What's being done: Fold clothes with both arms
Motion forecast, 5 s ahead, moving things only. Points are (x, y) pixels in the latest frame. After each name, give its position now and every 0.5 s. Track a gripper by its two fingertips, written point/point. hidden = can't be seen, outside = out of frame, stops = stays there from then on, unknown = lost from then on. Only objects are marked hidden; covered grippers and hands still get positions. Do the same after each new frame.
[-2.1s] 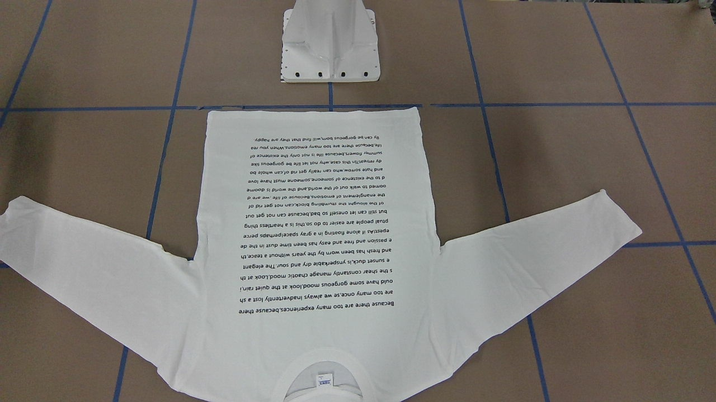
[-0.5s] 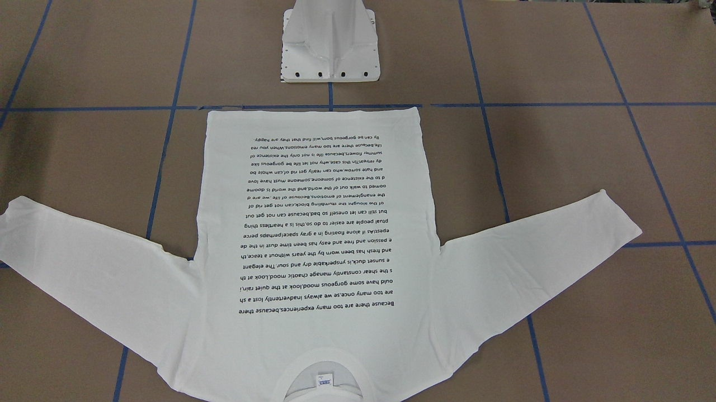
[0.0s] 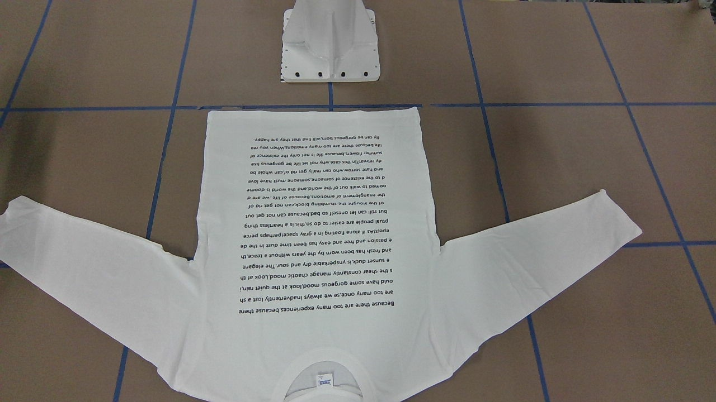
white long-sleeve shirt with printed text: (314, 266) (314, 266) (314, 266) (314, 266) (314, 266) (314, 266) (314, 266) (316, 266) (317, 266) (329, 266) (343, 266)
robot's right gripper: outside outside outside outside outside outside outside outside (47, 242)/(46, 242) (187, 252)/(186, 252) (330, 246)/(329, 245)

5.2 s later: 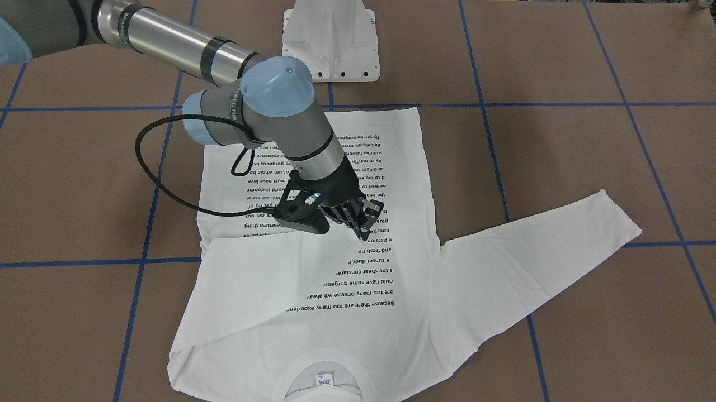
robot's left gripper: outside outside outside outside outside outside/(700, 182) (697, 223)/(661, 215) (658, 226)/(628, 219) (652, 226)/(626, 220) (649, 226)/(624, 220) (647, 228)/(622, 222)
robot's right gripper: (366, 236)/(365, 235) (396, 222)/(395, 221) (414, 212)/(413, 212) (417, 215)/(416, 215) (438, 218)/(408, 215) (412, 227)/(371, 221) (371, 231)/(333, 224) (356, 231)/(318, 224) (250, 244)/(216, 235) (137, 253)/(104, 245) (117, 252)/(84, 246)

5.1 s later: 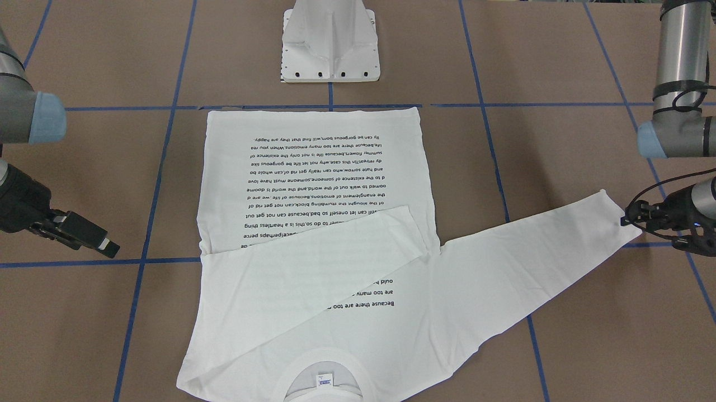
white long-sleeve shirt with printed text: (350, 266) (350, 266) (350, 266) (347, 266) (341, 265) (335, 265) (329, 264) (322, 263) stops
robot's left gripper: (646, 228)/(622, 222) (640, 229)/(623, 224) (633, 228)/(627, 227) (620, 230)/(619, 229) (586, 217)/(585, 217) (466, 195)/(465, 195) (327, 196)/(326, 196) (241, 202)/(240, 202) (230, 202)/(230, 202) (225, 201)/(223, 200) (257, 198)/(224, 192)
robot's right gripper: (117, 252)/(84, 246) (114, 252)/(82, 245) (109, 251)/(76, 244) (96, 246)/(64, 239) (58, 246)/(27, 240) (27, 258)/outside (20, 259)/outside (17, 255)/outside (16, 254)/outside (15, 253)/outside (50, 248)/(18, 243)

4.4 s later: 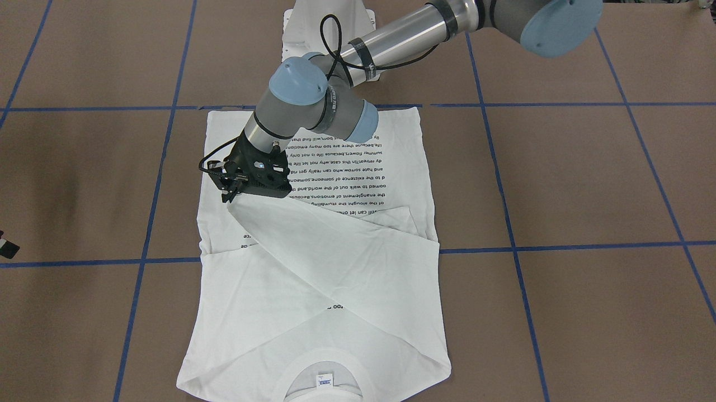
robot's left gripper: (226, 201)/(225, 201) (244, 199)/(213, 194) (314, 184)/(284, 178) (368, 181)/(338, 175) (386, 184)/(356, 179) (387, 184)/(358, 178) (390, 184)/(361, 178) stops
robot's right gripper: (16, 253)/outside (36, 251)/(3, 246) (127, 226)/(95, 218) (202, 171)/(174, 161) (213, 134)/(190, 121) (214, 121)/(194, 107) (220, 116)/(200, 104) (224, 114)/(205, 102) (223, 113)/(206, 103) (219, 116)/(206, 107) (219, 117)/(209, 110)

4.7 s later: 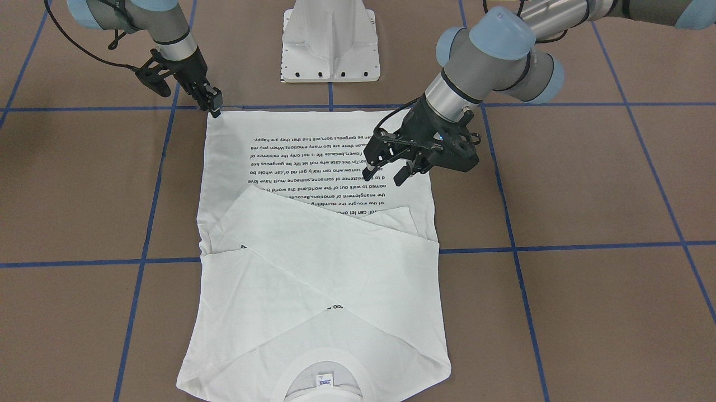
robot's left gripper: (394, 184)/(365, 179) (395, 184)/(366, 179) (397, 184)/(368, 179) (397, 184)/(368, 179) (397, 184)/(368, 179) (401, 177)/(372, 172) (407, 133)/(382, 134) (416, 110)/(394, 115) (423, 109)/(403, 114) (420, 109)/(406, 113) (414, 110)/(413, 110)

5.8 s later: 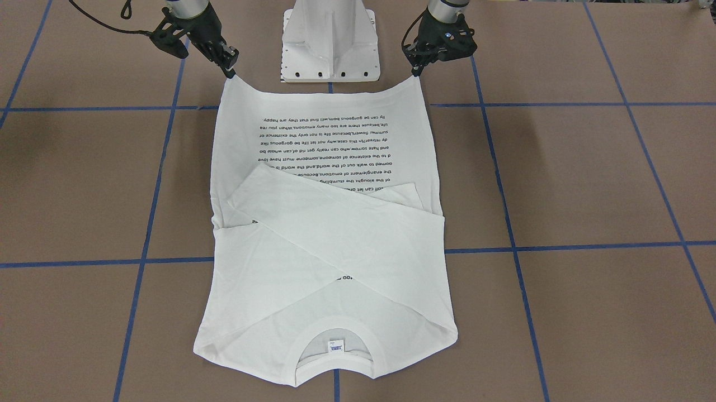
white long-sleeve shirt with printed text: (328, 234) (326, 220) (326, 216) (326, 225) (327, 248) (327, 261) (328, 267) (329, 271) stops
robot's left gripper: (415, 77)/(414, 77) (406, 55)/(406, 55) (403, 50)/(403, 50) (410, 85)/(410, 85) (423, 155)/(423, 155) (448, 226)/(448, 226) (464, 283)/(464, 283) (462, 306)/(462, 306) (455, 307)/(455, 307) (464, 309)/(457, 310) (473, 306)/(454, 309)
robot's right gripper: (231, 77)/(231, 77) (226, 58)/(226, 58) (210, 80)/(210, 80) (222, 112)/(221, 112) (201, 171)/(201, 171) (188, 230)/(187, 230) (191, 286)/(191, 286) (193, 302)/(193, 302) (196, 309)/(196, 309) (201, 316)/(190, 309) (205, 286)/(185, 273)

